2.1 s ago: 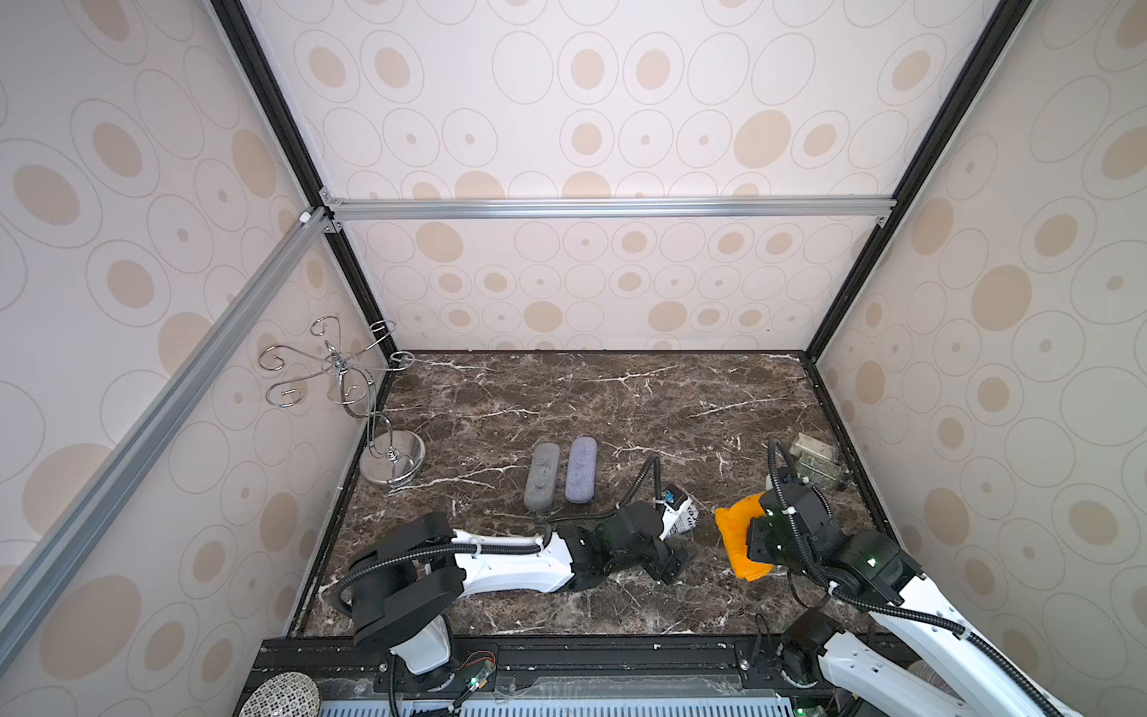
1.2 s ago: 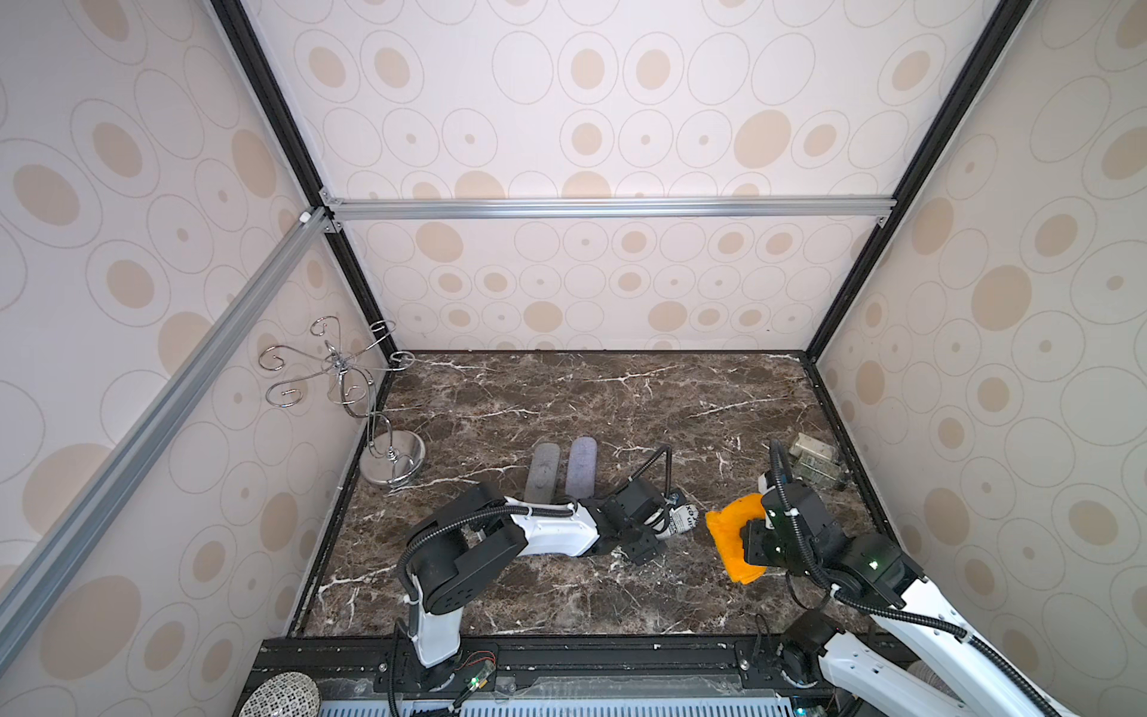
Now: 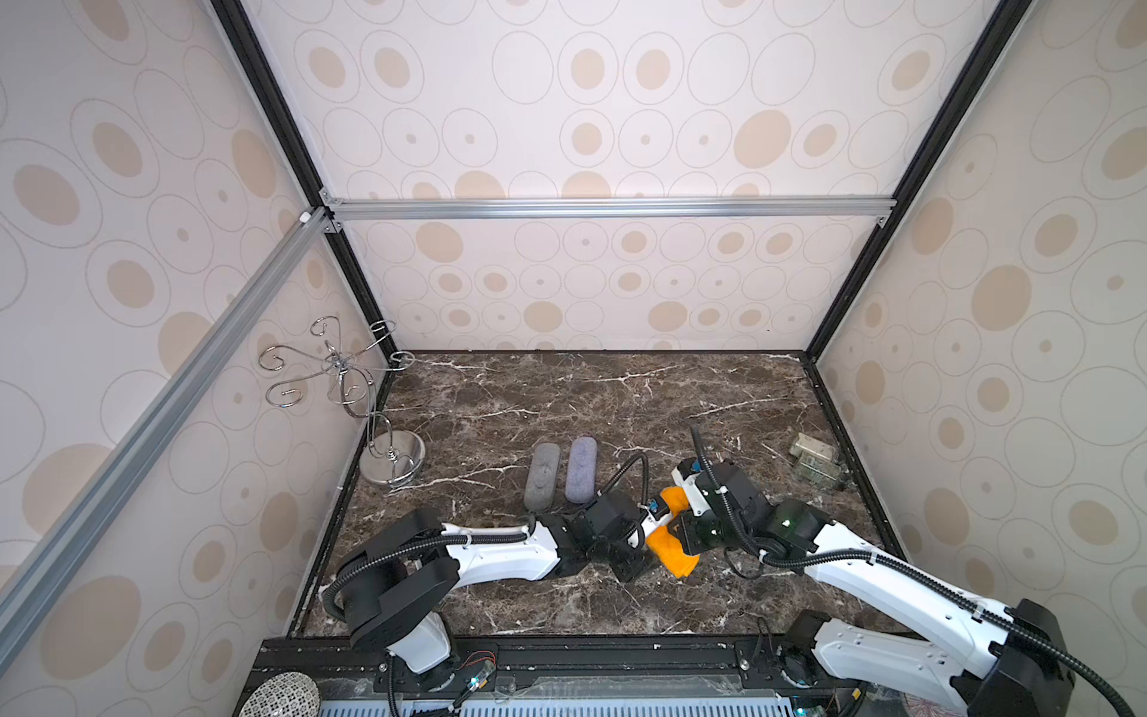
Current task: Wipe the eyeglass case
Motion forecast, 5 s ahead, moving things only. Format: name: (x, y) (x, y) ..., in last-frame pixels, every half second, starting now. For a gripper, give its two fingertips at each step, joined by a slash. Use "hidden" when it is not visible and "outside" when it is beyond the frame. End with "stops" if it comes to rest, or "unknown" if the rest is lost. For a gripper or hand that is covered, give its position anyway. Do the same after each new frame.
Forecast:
newspaper-print eyeglass case: (647, 545) (642, 549) (639, 549) (638, 548) (638, 547) (637, 540) (638, 530) (636, 502) (634, 488) (634, 489) (634, 521)
orange cloth: (674, 532) (683, 520) (681, 519) (678, 518) (676, 520) (661, 526) (683, 514) (665, 519) (669, 499) (666, 509) (686, 512)
left gripper: (647, 561)/(627, 540) (642, 566)/(622, 543) (639, 566)/(620, 544) (639, 566)/(619, 544) (641, 563)/(620, 543) (638, 555)/(622, 539) (640, 547)/(623, 532) (639, 523)/(629, 510) (638, 511)/(630, 499) (638, 513)/(629, 500) (637, 540)/(619, 524)
right gripper: (668, 523)/(672, 531) (685, 514)/(686, 522) (682, 513)/(684, 520) (680, 513)/(682, 520) (678, 514)/(680, 521) (664, 521)/(666, 528) (684, 509)/(686, 516) (665, 509)/(666, 517) (669, 489)/(669, 497) (667, 499)/(667, 507) (684, 502)/(685, 510)

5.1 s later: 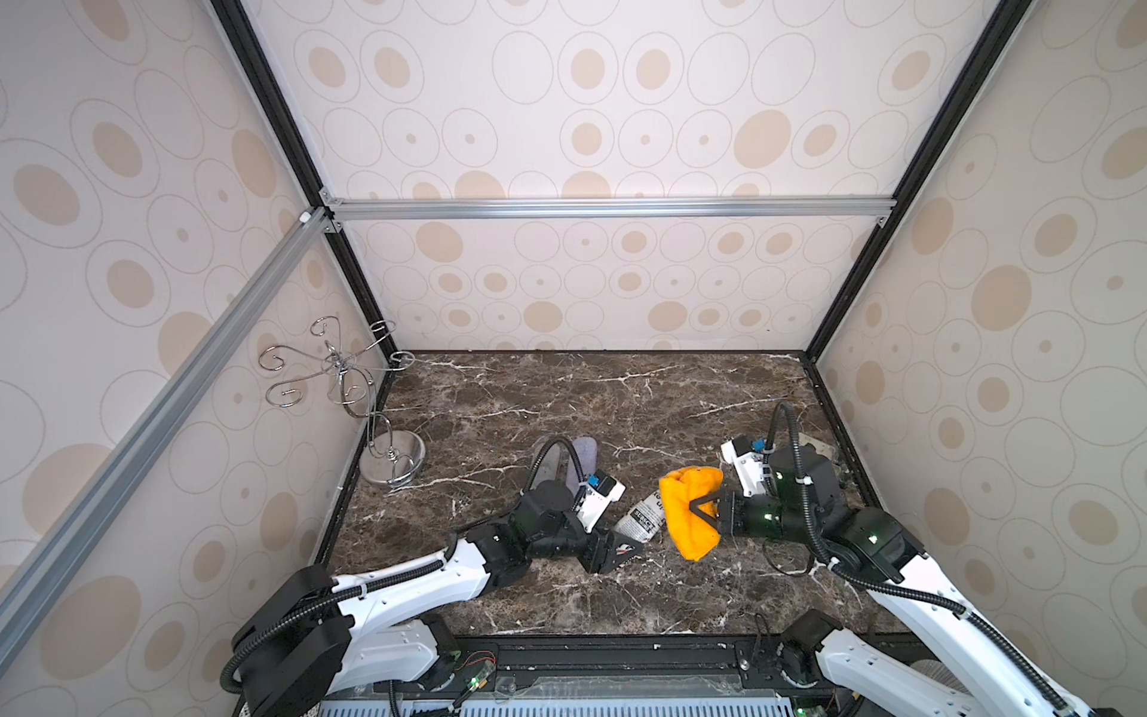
newspaper-print eyeglass case: (634, 529) (643, 551) (660, 565) (679, 572) (675, 572) (672, 572) (645, 527) (658, 486) stops
orange cloth: (692, 511) (686, 512) (671, 517) (652, 523) (652, 520) (652, 518) (717, 531) (733, 531) stops
left gripper: (636, 547)/(617, 531) (644, 569)/(624, 549) (659, 584)/(641, 561) (677, 592)/(661, 567) (674, 592)/(656, 567) (672, 592)/(652, 568) (649, 547)/(627, 531) (670, 500)/(645, 493) (668, 497)/(642, 489) (667, 495)/(640, 486) (665, 495)/(632, 485)
right gripper: (688, 502)/(690, 509) (683, 503)/(686, 510) (671, 508)/(675, 514) (656, 515)/(661, 520) (655, 515)/(660, 521) (654, 516)/(660, 522) (717, 523)/(719, 531) (735, 523)/(737, 531) stops

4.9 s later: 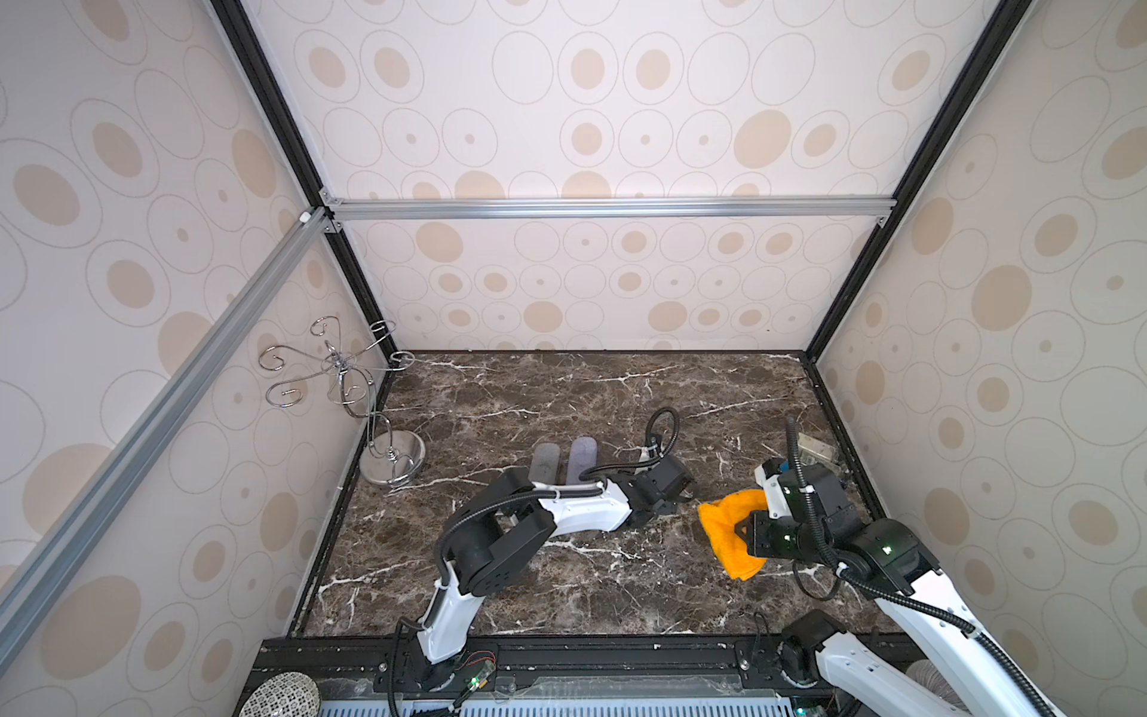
lavender eyeglass case: (581, 470) (581, 470) (581, 470) (581, 470) (581, 470) (585, 476) (621, 516) (636, 542) stops
orange cloth: (733, 532) (720, 529) (711, 526) (711, 529) (712, 531) (711, 530) (683, 501) (665, 511) stops
left gripper: (670, 495)/(636, 486) (645, 495)/(615, 482) (607, 488)/(574, 478) (600, 487)/(566, 480) (597, 486)/(566, 481) (595, 493)/(569, 486) (621, 541)/(600, 523) (635, 565)/(615, 545) stops
right gripper: (735, 525)/(737, 532) (720, 522)/(722, 529) (713, 519)/(715, 526) (713, 520)/(715, 528) (713, 524)/(715, 531) (713, 523)/(715, 530) (685, 495)/(689, 503) (665, 504)/(670, 511) stops

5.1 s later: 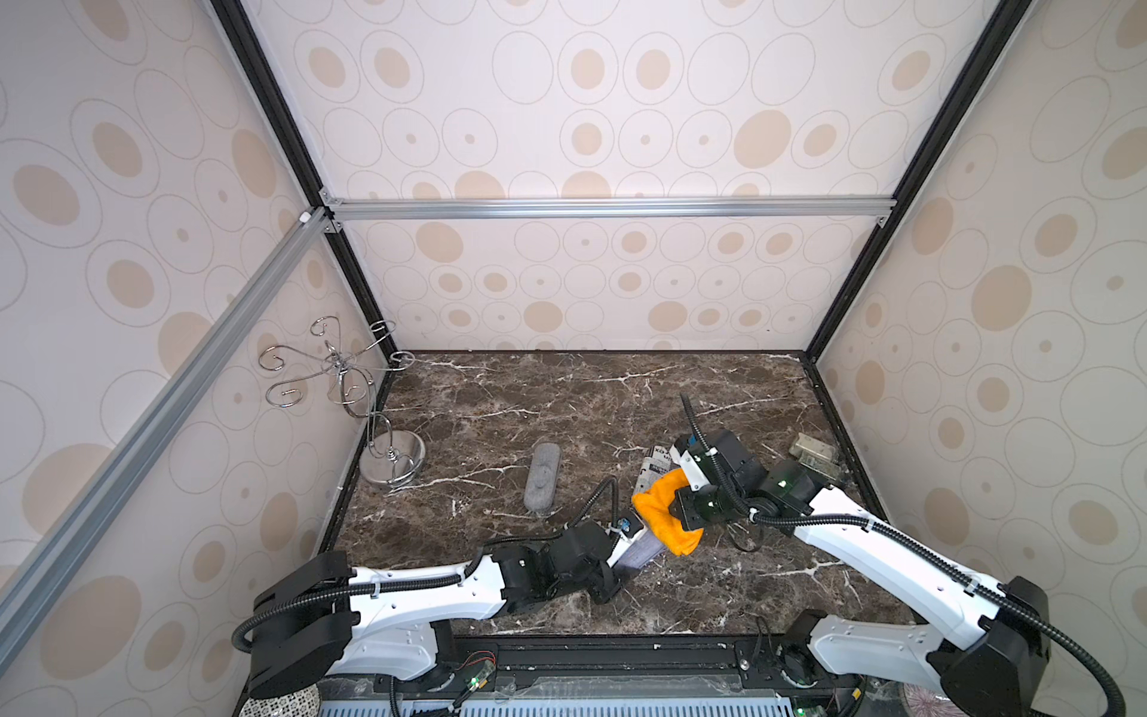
lavender eyeglass case: (640, 547) (640, 547) (640, 547) (642, 550) (635, 530) (635, 537) (633, 532) (634, 530) (636, 529) (639, 522) (642, 513)
orange cloth: (667, 511) (658, 525) (656, 525) (661, 522) (682, 519) (658, 532) (662, 524) (655, 526) (650, 527) (682, 522) (689, 529)
left gripper: (638, 570)/(618, 549) (638, 570)/(618, 549) (638, 570)/(618, 549) (640, 572)/(620, 550) (633, 555)/(614, 534) (632, 557)/(618, 537) (631, 550)/(617, 532) (632, 548)/(618, 530) (634, 547)/(620, 529) (640, 540)/(624, 523) (645, 529)/(629, 514)
right gripper: (668, 505)/(672, 513) (654, 518)/(658, 525) (652, 520)/(656, 527) (661, 514)/(665, 522) (684, 513)/(686, 521) (661, 526)/(664, 534) (666, 519)/(670, 526) (659, 520)/(662, 527) (653, 521)/(657, 529) (684, 516)/(688, 524) (691, 522)/(694, 529)

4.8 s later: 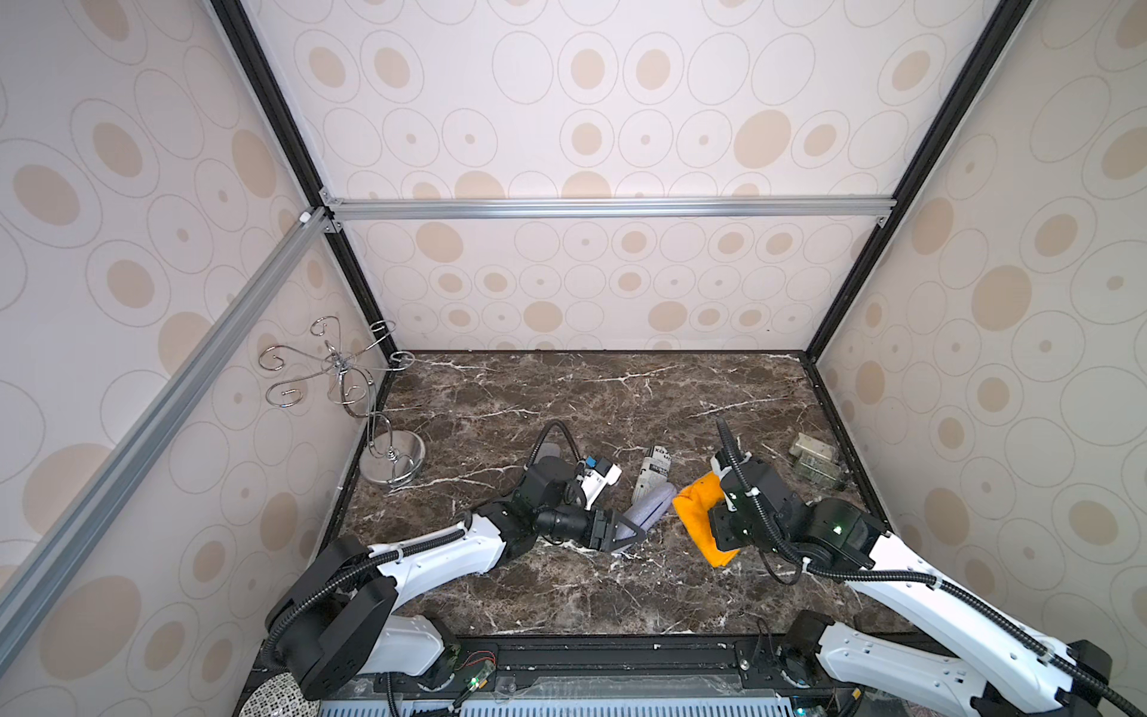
lavender eyeglass case: (642, 516) (643, 509) (645, 506) (645, 511) (646, 517) (646, 521) (651, 533) (660, 548) (661, 553) stops
orange cloth: (706, 518) (663, 546) (679, 521) (666, 538) (675, 540) (685, 533) (699, 512) stops
left gripper: (643, 534)/(627, 518) (646, 522)/(632, 508) (648, 521)/(634, 505) (649, 524)/(634, 509) (650, 531)/(634, 516) (649, 538)/(634, 521) (650, 555)/(635, 533) (656, 570)/(639, 545) (658, 574)/(639, 550) stops
right gripper: (708, 513)/(711, 520) (665, 537)/(668, 544) (679, 513)/(682, 520) (666, 527)/(669, 534) (671, 527)/(674, 534) (681, 521)/(685, 529) (700, 503)/(703, 511) stops

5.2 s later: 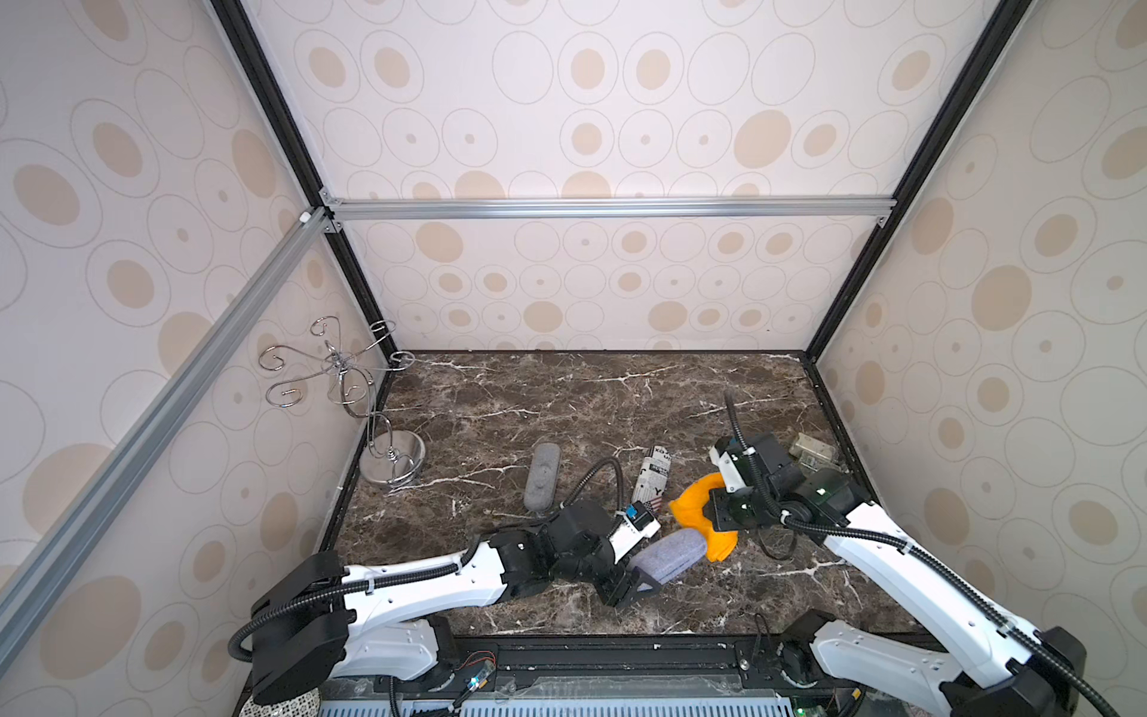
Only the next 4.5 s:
lavender eyeglass case: (665, 561) (679, 556) (677, 559) (677, 561) (676, 564) (677, 569) (680, 573) (679, 570) (672, 563) (654, 540)
orange cloth: (704, 514) (697, 507) (667, 502) (665, 504) (651, 510) (652, 517) (657, 523) (663, 518) (666, 517) (708, 505)
right gripper: (703, 507)/(706, 514) (694, 500)/(697, 507) (665, 505)/(670, 513) (667, 507)/(672, 514) (654, 515)/(659, 521) (657, 520)/(663, 526) (657, 529)/(663, 534) (670, 525)/(676, 530) (671, 520)/(676, 526) (708, 502)/(711, 509)

